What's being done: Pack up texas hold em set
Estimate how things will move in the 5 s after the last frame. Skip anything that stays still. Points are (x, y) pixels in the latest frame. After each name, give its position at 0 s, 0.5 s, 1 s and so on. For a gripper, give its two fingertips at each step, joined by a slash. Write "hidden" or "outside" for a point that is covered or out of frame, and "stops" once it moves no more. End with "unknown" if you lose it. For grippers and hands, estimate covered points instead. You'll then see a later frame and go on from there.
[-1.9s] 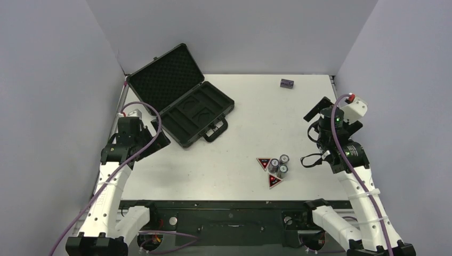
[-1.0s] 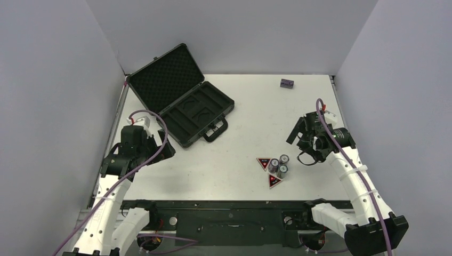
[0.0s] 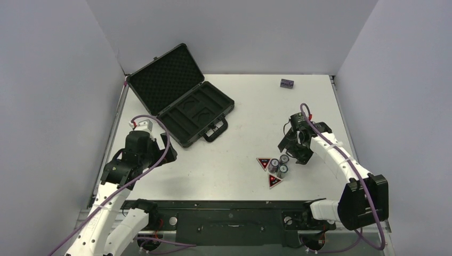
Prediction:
reddish poker chip stack: (283, 161) (283, 161) (283, 161) (285, 157) (289, 145) (289, 134) (285, 119) (276, 100) (264, 87) (245, 79) (225, 74)
robot's left gripper: (156, 160)/(176, 154) (156, 160)/(176, 154) (156, 160)/(176, 154) (156, 160)/(176, 154) (156, 160)/(176, 154) (157, 160)/(177, 154) (151, 159)/(171, 152) (172, 149)/(187, 142) (190, 122)/(192, 108) (197, 109)/(195, 94) (200, 97)/(202, 84)
robot's right gripper: (283, 153)/(295, 161) (281, 155)/(291, 162) (281, 157)/(289, 163) (281, 158)/(287, 162) (286, 145)/(292, 148) (290, 129)/(296, 133) (285, 113)/(290, 118) (275, 96)/(278, 102) (271, 81)/(272, 88) (248, 75)/(249, 82) (228, 72)/(229, 79)

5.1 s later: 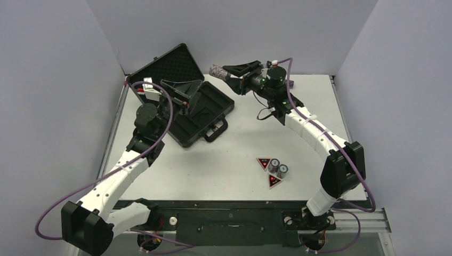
reddish poker chip stack: (220, 73) (213, 74) (207, 71) (203, 76) (199, 80) (196, 85) (195, 88) (194, 87) (188, 100) (174, 114) (170, 118)
robot's left gripper: (200, 92)/(201, 81) (199, 83)/(199, 76) (198, 91)/(199, 88) (196, 90)/(199, 89) (195, 84)/(196, 84) (194, 83)/(194, 83) (194, 82)/(193, 82) (192, 82)/(193, 80) (186, 95)/(189, 92) (168, 117)/(172, 112) (168, 119)/(173, 115)
robot's right gripper: (224, 69)/(223, 76) (217, 71)/(216, 78) (213, 68)/(211, 75) (206, 74)/(204, 81) (204, 77)/(202, 85) (201, 82)/(199, 89) (200, 85)/(198, 92) (214, 77)/(211, 93) (261, 86)/(264, 100) (269, 111)/(276, 123) (273, 118)/(282, 130)

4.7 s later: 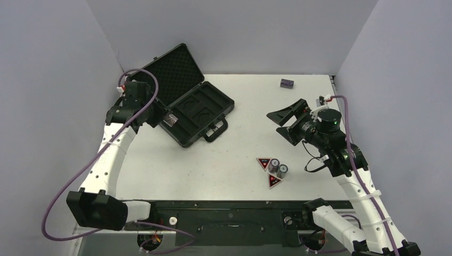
robot's left gripper: (165, 118)/(170, 113) (169, 119)/(174, 114) (167, 118)/(173, 114) (166, 122)/(171, 118) (165, 120)/(171, 117) (165, 120)/(171, 117) (165, 121)/(171, 117) (166, 123)/(171, 120) (167, 124)/(172, 120) (169, 127)/(173, 123) (166, 127)/(175, 119)
robot's right gripper: (269, 115)/(276, 127) (278, 115)/(288, 126) (277, 113)/(287, 125) (278, 113)/(289, 124) (276, 113)/(287, 124) (273, 112)/(284, 123) stops

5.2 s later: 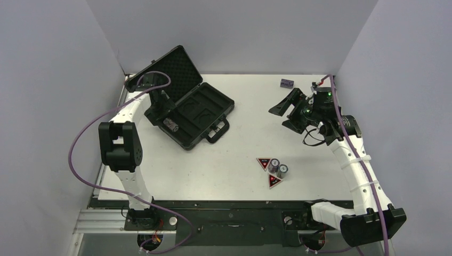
robot's left gripper: (163, 124)/(175, 115) (169, 118)/(176, 115) (180, 131)/(180, 131) (179, 132)/(179, 132) (175, 128)/(175, 128) (170, 121)/(174, 120) (163, 135)/(179, 133) (165, 148)/(183, 143) (165, 157)/(183, 152) (168, 161)/(186, 158) (167, 162)/(185, 159)
robot's right gripper: (271, 111)/(281, 121) (270, 111)/(281, 122) (269, 114)/(279, 125) (269, 114)/(279, 125) (269, 114)/(279, 125) (269, 113)/(279, 124) (273, 119)/(285, 130) (279, 143)/(294, 151) (278, 164)/(294, 168) (277, 172)/(292, 175) (278, 170)/(290, 173)

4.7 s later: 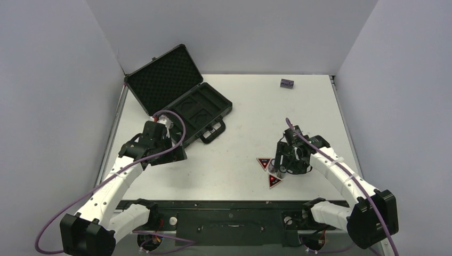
greenish poker chip stack: (282, 171) (282, 171) (283, 171) (284, 169) (285, 152) (284, 137) (270, 135) (263, 138) (260, 140) (257, 142) (252, 144)
robot's left gripper: (167, 162)/(186, 158) (166, 162)/(184, 158) (165, 162)/(184, 158) (165, 162)/(184, 158) (164, 161)/(182, 157) (166, 150)/(186, 145) (185, 129)/(200, 135) (203, 119)/(214, 135) (228, 126)/(234, 144) (239, 127)/(243, 146) (245, 134)/(247, 150)
robot's right gripper: (277, 169)/(291, 172) (279, 169)/(289, 172) (280, 170)/(287, 171) (281, 166)/(288, 168) (288, 151)/(295, 152) (282, 134)/(289, 136) (268, 133)/(275, 135) (262, 135)/(268, 137) (260, 136)/(266, 139) (257, 139)/(262, 141) (252, 142)/(258, 144)

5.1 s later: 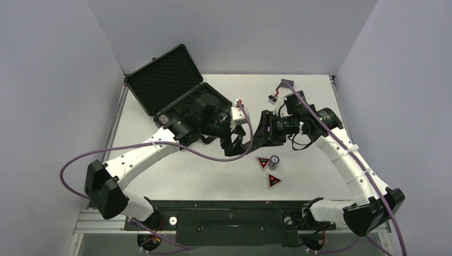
greenish poker chip stack: (250, 145) (249, 146) (248, 146) (247, 146) (248, 147) (242, 150) (237, 143) (224, 136) (201, 129) hidden hidden
robot's left gripper: (246, 136)/(249, 152) (248, 140)/(250, 152) (247, 144)/(248, 154) (247, 148)/(248, 155) (245, 149)/(247, 156) (239, 152)/(242, 157) (234, 145)/(239, 149) (222, 140)/(228, 142) (201, 134)/(208, 133) (178, 136)/(185, 132) (175, 140)/(181, 135)
robot's right gripper: (251, 143)/(257, 145) (249, 146)/(254, 147) (247, 146)/(252, 147) (245, 145)/(251, 146) (243, 143)/(254, 145) (256, 129)/(268, 134) (262, 128)/(274, 134) (262, 131)/(274, 138) (262, 133)/(274, 139) stops

